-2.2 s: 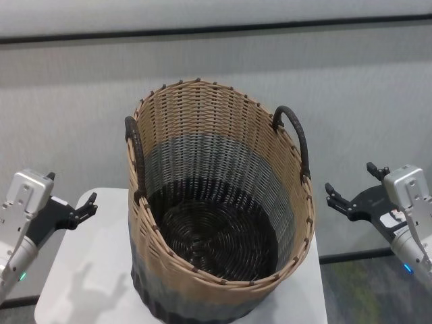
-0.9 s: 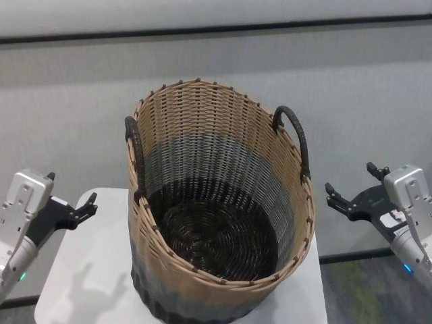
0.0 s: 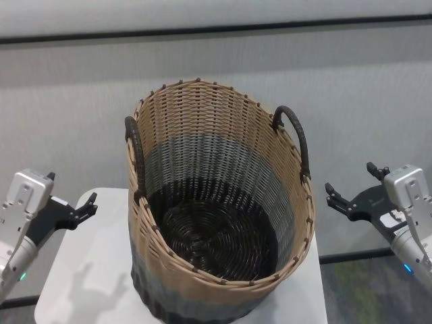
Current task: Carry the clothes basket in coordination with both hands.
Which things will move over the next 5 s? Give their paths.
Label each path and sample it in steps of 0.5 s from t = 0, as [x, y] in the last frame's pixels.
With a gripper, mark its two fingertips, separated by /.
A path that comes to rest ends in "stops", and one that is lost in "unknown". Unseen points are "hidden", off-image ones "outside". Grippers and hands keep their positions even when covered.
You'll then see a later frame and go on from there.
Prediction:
robot's left gripper: [54, 167]/[93, 187] [50, 164]/[91, 183] [39, 138]/[82, 157] [32, 102]/[81, 123] [45, 91]/[95, 118] [72, 103]/[116, 133] [99, 119]/[139, 152] [110, 126]/[149, 155] [112, 128]/[151, 150] [116, 132]/[154, 150] [120, 135]/[157, 152]

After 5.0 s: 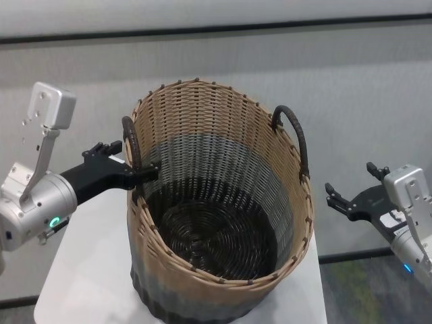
robot's right gripper: [326, 187]/[364, 168] [326, 187]/[364, 168] [326, 187]/[364, 168] [327, 186]/[364, 167] [340, 175]/[379, 157] [352, 147]/[394, 129] [336, 126]/[379, 106] [309, 127]/[349, 107] [279, 142]/[314, 123] [267, 145]/[300, 127] [261, 144]/[293, 126]

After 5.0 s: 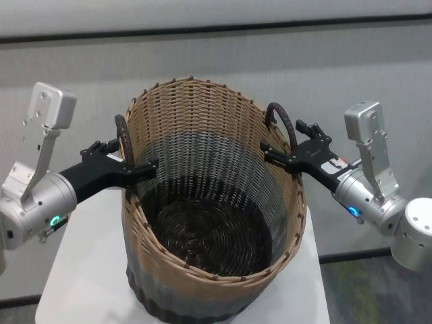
woven clothes basket: [209, 199] [211, 199] [211, 199] [210, 199] [209, 199] [206, 199] [205, 198] [205, 198] [205, 198] [209, 193] [210, 180]
robot's left gripper: [119, 135]/[156, 151] [119, 135]/[156, 151] [119, 135]/[156, 151] [121, 135]/[155, 150] [126, 137]/[150, 147] [132, 141]/[142, 145] [134, 143]/[136, 144] [134, 144]/[136, 144] [135, 143]/[136, 144] [135, 133]/[136, 133] [132, 111]/[133, 112]
robot's right gripper: [261, 144]/[293, 126] [262, 141]/[292, 125] [267, 138]/[287, 128] [274, 136]/[283, 131] [279, 135]/[281, 134] [279, 135]/[281, 135] [279, 135]/[281, 135] [279, 135]/[281, 135] [279, 134]/[281, 133] [284, 123]/[286, 123] [286, 107]/[287, 106]

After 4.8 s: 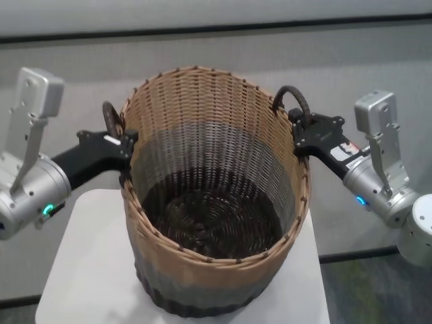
woven clothes basket: [213, 189] [208, 172] [205, 167] [201, 157] [197, 151] [195, 155] [193, 158] [194, 161] [198, 164] [200, 168] [199, 169]
robot's left gripper: [133, 122]/[134, 122] [131, 102]/[132, 103] [130, 91]/[131, 92] [125, 82]/[127, 83] [117, 72]/[118, 73] [116, 67]/[117, 67] [116, 59]/[117, 60] [117, 57]/[118, 57] [120, 62]/[121, 62] [120, 65]/[122, 66] [119, 66]/[121, 66]
robot's right gripper: [286, 115]/[287, 114] [284, 100]/[286, 99] [283, 91]/[284, 90] [281, 89]/[283, 89] [278, 91]/[280, 91] [275, 92]/[277, 91] [275, 88]/[277, 87] [279, 80]/[280, 79] [279, 79]/[281, 79] [278, 83]/[280, 82] [278, 85]/[280, 84]

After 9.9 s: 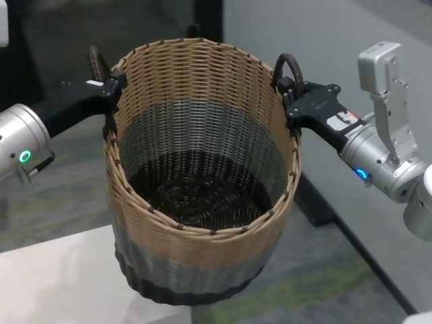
woven clothes basket: [200, 169] [200, 169] [200, 169] [200, 169] [200, 169] [200, 169] [199, 168] [190, 162] [175, 158] [161, 159] [153, 165]
robot's left gripper: [120, 66]/[122, 66] [120, 66]/[122, 66] [120, 66]/[122, 66] [120, 66]/[122, 66] [120, 66]/[122, 66] [120, 66]/[121, 66] [115, 67]/[117, 67] [101, 64]/[102, 64] [84, 58]/[85, 59] [67, 60]/[68, 60] [60, 67]/[61, 67]
robot's right gripper: [278, 84]/[280, 83] [278, 84]/[280, 83] [278, 84]/[280, 83] [278, 84]/[280, 83] [278, 84]/[280, 83] [278, 84]/[280, 83] [275, 81]/[277, 80] [265, 74]/[266, 73] [249, 73]/[251, 72] [233, 78]/[235, 77] [220, 86]/[221, 85]

